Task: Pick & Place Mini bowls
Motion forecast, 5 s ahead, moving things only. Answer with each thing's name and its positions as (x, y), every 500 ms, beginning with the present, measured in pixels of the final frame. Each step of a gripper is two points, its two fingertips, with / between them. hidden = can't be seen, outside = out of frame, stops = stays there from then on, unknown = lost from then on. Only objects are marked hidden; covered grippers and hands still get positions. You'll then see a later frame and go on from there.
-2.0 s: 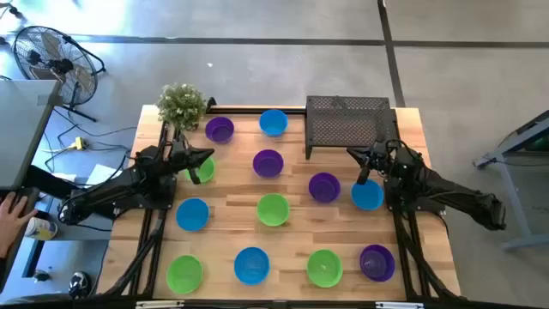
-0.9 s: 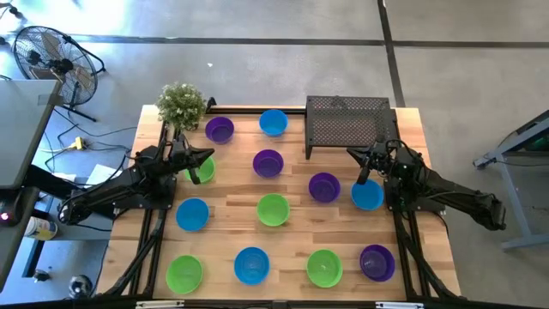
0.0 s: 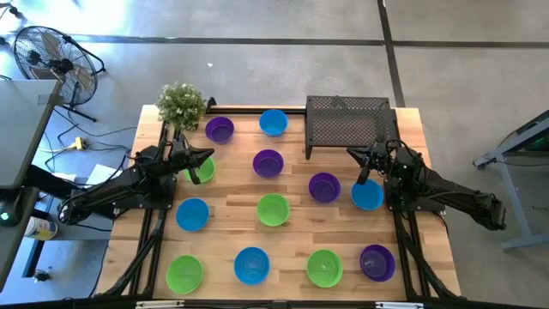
robot's right gripper: (347, 150)/(347, 150) (347, 149)/(347, 149) (351, 143)/(351, 143) (358, 135)/(358, 135) (340, 146)/(340, 146) (324, 172)/(324, 172) (327, 187)/(327, 186) (326, 206)/(326, 195) (326, 203)/(325, 194) (325, 198)/(325, 197) (325, 200)/(325, 200)

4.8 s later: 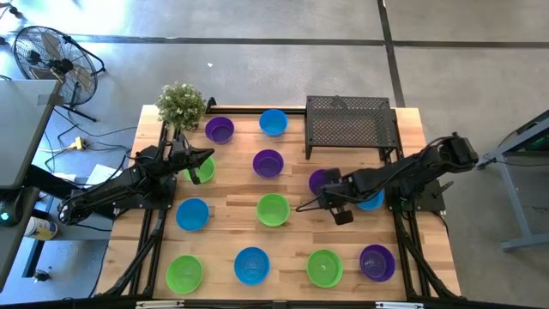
purple mini bowl: (323, 184) (313, 185) (321, 118) (327, 98) stops
robot's right gripper: (327, 200)/(327, 200) (318, 201)/(318, 201) (322, 134)/(322, 134) (323, 109)/(323, 109) (326, 110)/(326, 109) (325, 108)/(325, 108) (324, 112)/(325, 110) (325, 112)/(325, 110) (318, 109)/(319, 106) (310, 133)/(310, 132) (317, 151)/(317, 151)

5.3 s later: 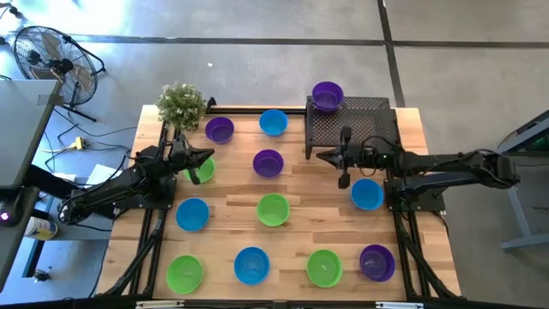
robot's right gripper: (316, 155)/(316, 155) (316, 164)/(316, 164) (315, 170)/(315, 170) (314, 168)/(314, 168) (337, 184)/(338, 182) (354, 201)/(358, 195) (350, 207)/(354, 202) (350, 203)/(353, 200) (354, 195)/(358, 190) (350, 194)/(354, 189) (350, 192)/(351, 192)

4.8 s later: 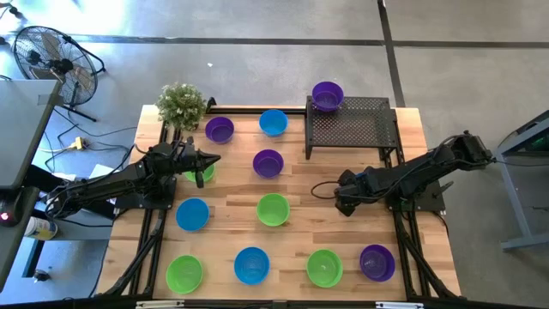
blue mini bowl: (365, 186) (353, 187) (347, 164) (358, 118) (368, 102) stops
robot's right gripper: (350, 193)/(352, 190) (346, 196)/(346, 196) (337, 184)/(337, 184) (355, 129)/(355, 129) (363, 110)/(363, 110) (360, 111)/(360, 111) (360, 111)/(360, 110) (359, 110)/(360, 109) (360, 111)/(361, 109) (347, 110)/(347, 109) (326, 135)/(326, 134)

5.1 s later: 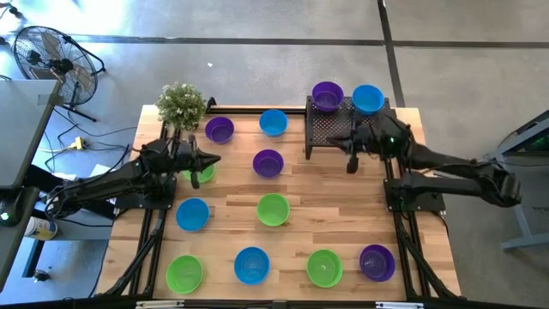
green mini bowl: (199, 169) (199, 169) (199, 169) (198, 169) (203, 159) (245, 175) (263, 180) (273, 181) (283, 183) (285, 183) (291, 180)
robot's left gripper: (220, 158)/(220, 158) (222, 160)/(222, 160) (214, 167)/(218, 172) (211, 170)/(216, 176) (216, 169)/(217, 169) (252, 192)/(252, 192) (273, 198)/(273, 198) (282, 200)/(282, 200) (284, 199)/(284, 199) (285, 199)/(285, 199) (287, 199)/(285, 210)
robot's right gripper: (326, 140)/(326, 140) (326, 153)/(326, 153) (325, 162)/(325, 161) (325, 164)/(325, 164) (325, 164)/(325, 164) (325, 167)/(325, 167) (318, 177)/(319, 172) (307, 176)/(311, 171) (295, 182)/(299, 177) (297, 178)/(297, 177) (298, 178)/(298, 177)

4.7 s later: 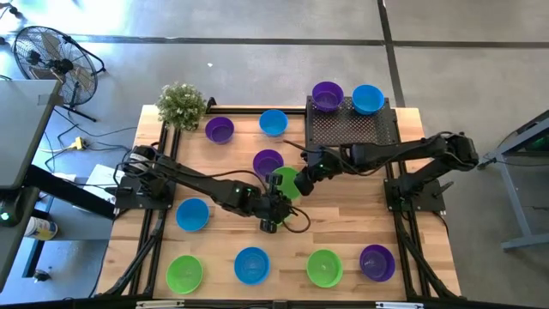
green mini bowl: (286, 183) (294, 178) (303, 173) (317, 158) (336, 138) (348, 125) stops
robot's left gripper: (287, 196)/(286, 199) (286, 205)/(284, 214) (291, 213)/(291, 215) (275, 183)/(275, 183) (265, 162)/(265, 162) (261, 156)/(261, 156) stops
robot's right gripper: (297, 177)/(297, 177) (299, 176)/(299, 176) (306, 166)/(306, 166) (329, 143)/(329, 143) (360, 119)/(360, 119) (358, 118)/(359, 118) (362, 118)/(364, 117) (364, 116)/(369, 113) (356, 108)/(356, 108) (326, 129)/(326, 129) (319, 143)/(319, 143)

